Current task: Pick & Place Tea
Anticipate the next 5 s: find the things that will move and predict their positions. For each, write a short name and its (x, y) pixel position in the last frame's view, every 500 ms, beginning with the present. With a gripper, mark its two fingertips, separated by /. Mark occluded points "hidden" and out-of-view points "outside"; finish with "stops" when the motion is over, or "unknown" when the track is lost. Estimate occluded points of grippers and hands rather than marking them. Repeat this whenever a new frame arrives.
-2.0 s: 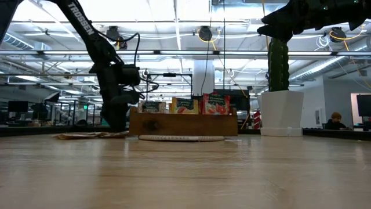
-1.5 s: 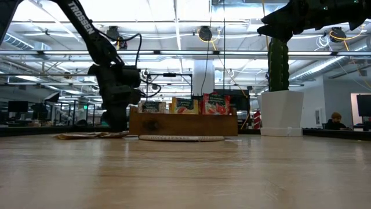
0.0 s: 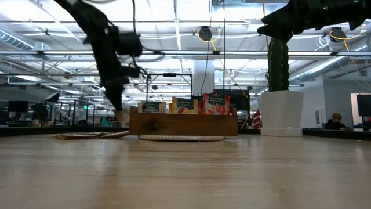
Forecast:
beige tea packet: (122, 118) (132, 114) (142, 109) (150, 107) (151, 112) (152, 115) stops
beige tea packet: (96, 134) (96, 134) (96, 134) (96, 134) (96, 134) (96, 134) (96, 134) (96, 134) (97, 135) (99, 123) (133, 91)
robot's left gripper: (122, 113)/(122, 113) (140, 73)/(140, 73) (147, 93)/(147, 93) (148, 101)/(148, 101) (150, 94)/(147, 100) (119, 79)/(121, 87) (96, 121)/(103, 126) (95, 130)/(102, 136) (94, 136)/(97, 140) (90, 123)/(90, 123) (126, 93)/(126, 93)
robot's right gripper: (263, 20)/(260, 30) (263, 20)/(260, 30) (263, 20)/(260, 30) (263, 21)/(260, 31) (263, 21)/(260, 31) (263, 21)/(260, 31) (263, 27)/(259, 37) (262, 24)/(259, 34) (262, 24)/(259, 34) (262, 24)/(259, 34) (262, 16)/(258, 26)

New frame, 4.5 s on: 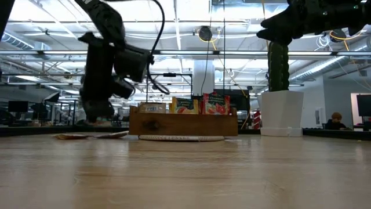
beige tea packet: (99, 123) (133, 91) (150, 105) (153, 106) (156, 107) (152, 110) (152, 109) (153, 110) (155, 110) (157, 111) (155, 113)
robot's left gripper: (90, 123)/(90, 123) (126, 93)/(126, 93) (141, 106)/(141, 106) (145, 111)/(146, 113) (144, 109)/(148, 116) (144, 94)/(148, 100) (150, 98)/(150, 98) (153, 109)/(153, 109) (152, 119)/(152, 119) (152, 114)/(152, 114) (152, 118)/(152, 118)
robot's right gripper: (262, 24)/(259, 34) (262, 16)/(258, 26) (262, 14)/(258, 25) (262, 14)/(258, 26) (262, 14)/(258, 26) (262, 14)/(258, 25) (262, 16)/(258, 27) (262, 17)/(258, 29) stops

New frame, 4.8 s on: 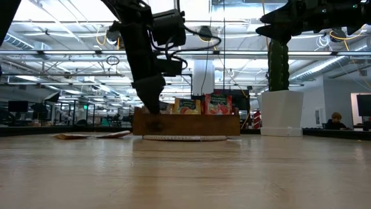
beige tea packet: (114, 135) (114, 135) (114, 135) (114, 135) (114, 135) (114, 135) (114, 135) (121, 124) (132, 106) (144, 87) (150, 90)
robot's left gripper: (154, 120)/(154, 120) (149, 124)/(149, 124) (151, 123)/(151, 123) (151, 119)/(151, 119) (151, 118)/(152, 119) (132, 93)/(132, 94) (107, 125)/(104, 131) (111, 143)/(111, 146) (92, 138)/(92, 139) (132, 86)/(131, 87) (156, 91)/(154, 93)

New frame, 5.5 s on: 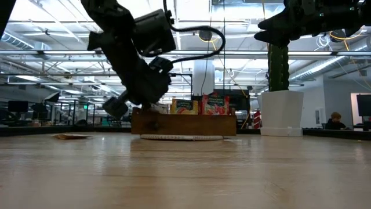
robot's left gripper: (154, 107)/(152, 108) (156, 98)/(149, 107) (156, 85)/(148, 97) (154, 86)/(154, 86) (154, 106)/(154, 106) (153, 122)/(153, 122) (154, 120)/(154, 120) (157, 103)/(157, 104) (110, 96)/(110, 97) (49, 126)/(52, 132) (59, 138)/(65, 139)

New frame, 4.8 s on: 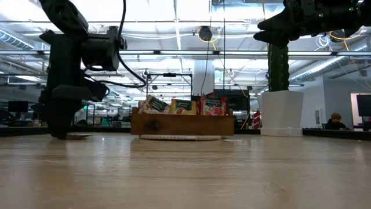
beige tea packet: (72, 136) (79, 136) (86, 136) (90, 136) (88, 136) (92, 136) (97, 135) (97, 133) (130, 80) (144, 94) (152, 104)
robot's left gripper: (55, 139)/(60, 141) (59, 137)/(65, 138) (75, 134)/(83, 136) (79, 145)/(85, 148) (95, 125)/(95, 125) (78, 130)/(86, 132) (83, 149)/(94, 150) (87, 146)/(88, 146) (129, 87)/(129, 87) (164, 91)/(165, 90) (157, 106)/(158, 106)

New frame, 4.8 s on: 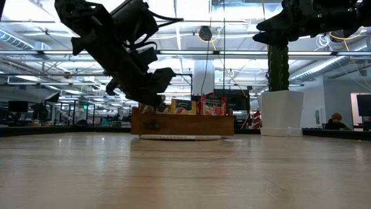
beige tea packet: (152, 102) (152, 105) (152, 108) (153, 109) (153, 110) (153, 110) (154, 109) stops
robot's left gripper: (160, 105)/(161, 105) (155, 104)/(157, 104) (153, 106)/(161, 106) (155, 102)/(167, 102) (152, 101)/(165, 101) (155, 102)/(170, 102) (156, 99)/(172, 100) (157, 90)/(173, 93) (156, 79)/(171, 85) (177, 83)/(180, 84) (172, 107)/(172, 107)

